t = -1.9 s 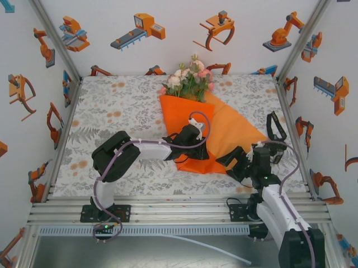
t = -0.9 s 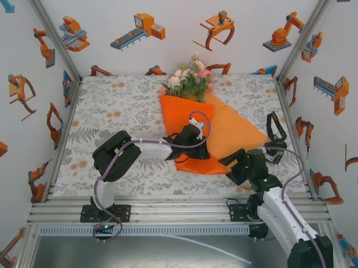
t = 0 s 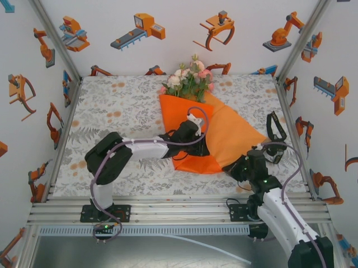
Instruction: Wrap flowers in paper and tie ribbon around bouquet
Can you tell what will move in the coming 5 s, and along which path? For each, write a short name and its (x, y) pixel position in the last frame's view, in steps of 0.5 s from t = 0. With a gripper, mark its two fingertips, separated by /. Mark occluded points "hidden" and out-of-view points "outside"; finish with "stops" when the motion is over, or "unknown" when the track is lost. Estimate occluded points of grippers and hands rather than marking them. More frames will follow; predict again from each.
orange wrapping paper: (207, 132) (206, 131) (201, 129) (196, 127) (195, 127) (193, 127) (190, 125) (187, 125) (195, 129) (197, 130) (190, 129)
robot's left gripper: (205, 143)/(210, 144) (190, 136)/(196, 136) (190, 143)/(195, 144) (191, 143)/(196, 143) (192, 143)/(197, 144) (182, 134)/(188, 134) (163, 139)/(168, 137) (165, 138)/(171, 137) (176, 137)/(182, 137) (187, 147)/(192, 148) (188, 146)/(194, 147)
robot's right gripper: (230, 164)/(230, 164) (230, 157)/(230, 157) (214, 145)/(216, 145) (208, 147)/(219, 149) (204, 148)/(205, 148) (201, 149)/(201, 149) (190, 138)/(191, 137) (181, 144)/(182, 144) (207, 146)/(216, 145) (221, 143)/(221, 143) (194, 140)/(194, 140)

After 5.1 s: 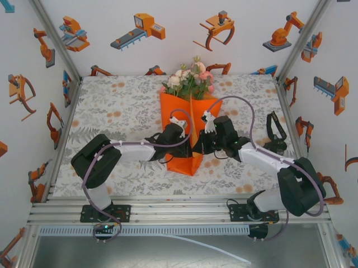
orange wrapping paper: (188, 128) (186, 128) (183, 130) (183, 130) (184, 130) (183, 130) stops
robot's left gripper: (187, 145)/(193, 145) (170, 133)/(175, 132) (166, 122)/(175, 116) (167, 128)/(172, 125) (168, 124)/(168, 124) (165, 123)/(165, 123) (160, 129)/(160, 129) (160, 130)/(160, 130) (156, 130)/(159, 128) (165, 146)/(166, 146) (166, 149)/(167, 149)
robot's right gripper: (194, 141)/(194, 141) (190, 142)/(190, 142) (181, 144)/(182, 144) (178, 144)/(183, 142) (184, 134)/(191, 132) (190, 136)/(199, 134) (190, 140)/(198, 137) (176, 154)/(180, 153) (174, 158)/(178, 157) (174, 158)/(178, 157) (187, 147)/(191, 148)

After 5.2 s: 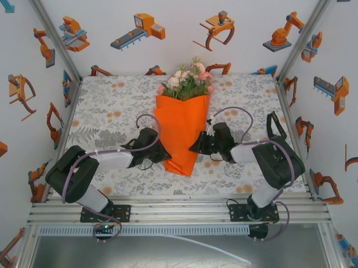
robot's left gripper: (166, 149)/(167, 148) (165, 149)/(166, 148) (165, 149)/(166, 148) (164, 149)/(166, 148) (155, 138)/(161, 136) (168, 143)/(171, 142) (167, 155)/(170, 155) (163, 149)/(169, 148) (154, 146)/(161, 144) (152, 144)/(161, 142) (148, 134)/(161, 135)
robot's right gripper: (193, 141)/(197, 142) (203, 121)/(207, 123) (212, 104)/(215, 107) (218, 94)/(222, 97) (209, 117)/(214, 118) (192, 144)/(196, 145) (191, 148)/(195, 148) (188, 139)/(194, 139) (184, 147)/(189, 147) (186, 139)/(193, 139) (227, 116)/(237, 119)

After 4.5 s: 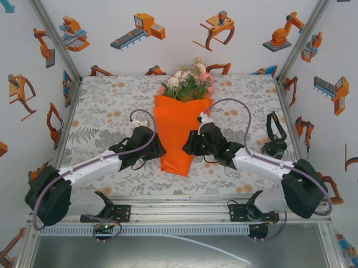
black printed ribbon: (275, 140) (275, 140) (275, 140) (275, 140) (272, 139) (262, 134) (235, 134) (229, 142) (222, 144) (215, 147) (210, 148)
robot's left gripper: (152, 144)/(161, 142) (148, 134)/(161, 135) (166, 138)/(177, 147) (166, 142)/(177, 154) (165, 141)/(176, 153) (157, 136)/(173, 143) (150, 136)/(165, 128) (164, 138)/(171, 131) (158, 132)/(158, 132) (132, 127)/(132, 127) (124, 132)/(124, 132)
robot's right gripper: (186, 140)/(193, 140) (225, 116)/(236, 120) (274, 118)/(286, 127) (267, 120)/(278, 125) (267, 123)/(270, 124) (249, 103)/(249, 103) (191, 127)/(191, 127) (174, 140)/(174, 140) (190, 126)/(199, 123) (259, 128)/(269, 134) (255, 136)/(259, 139)

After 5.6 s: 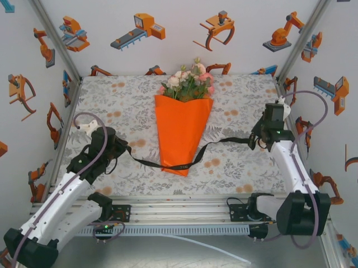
black printed ribbon: (206, 149) (196, 154) (186, 162) (183, 167) (186, 167) (187, 168) (188, 169) (189, 170) (185, 170) stops
robot's left gripper: (115, 135)/(115, 135) (79, 132)/(79, 132) (72, 144)/(72, 144) (91, 147)/(95, 139) (118, 169)/(122, 160) (134, 168)/(140, 160) (139, 161)/(140, 160) (119, 152)/(119, 152) (105, 158)/(105, 158) stops
robot's right gripper: (264, 123)/(264, 123) (291, 124)/(291, 124) (265, 138)/(265, 138) (249, 139)/(249, 139) (247, 139)/(247, 139) (246, 139)/(247, 140) (246, 140)/(246, 140) (244, 142)/(246, 144) (238, 153)/(243, 157) (233, 150)/(244, 154) (229, 140)/(240, 145)

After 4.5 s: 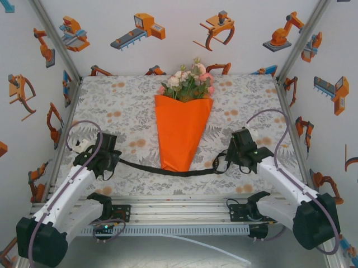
black printed ribbon: (185, 170) (185, 170) (183, 167) (183, 169) (182, 178) (181, 173) stops
robot's left gripper: (105, 156)/(105, 156) (104, 156)/(104, 156) (95, 152)/(95, 152) (69, 163)/(69, 163) (73, 170)/(73, 170) (88, 155)/(88, 155) (102, 129)/(108, 116) (144, 132)/(156, 126) (157, 133)/(164, 129) (162, 134)/(163, 134) (162, 131)/(162, 131)
robot's right gripper: (233, 150)/(244, 153) (230, 140)/(239, 145) (258, 130)/(258, 130) (307, 150)/(307, 150) (304, 157)/(304, 157) (294, 151)/(294, 151) (256, 122)/(262, 130) (202, 136)/(212, 141) (194, 137)/(202, 142) (196, 138)/(198, 139) (196, 130)/(197, 131)

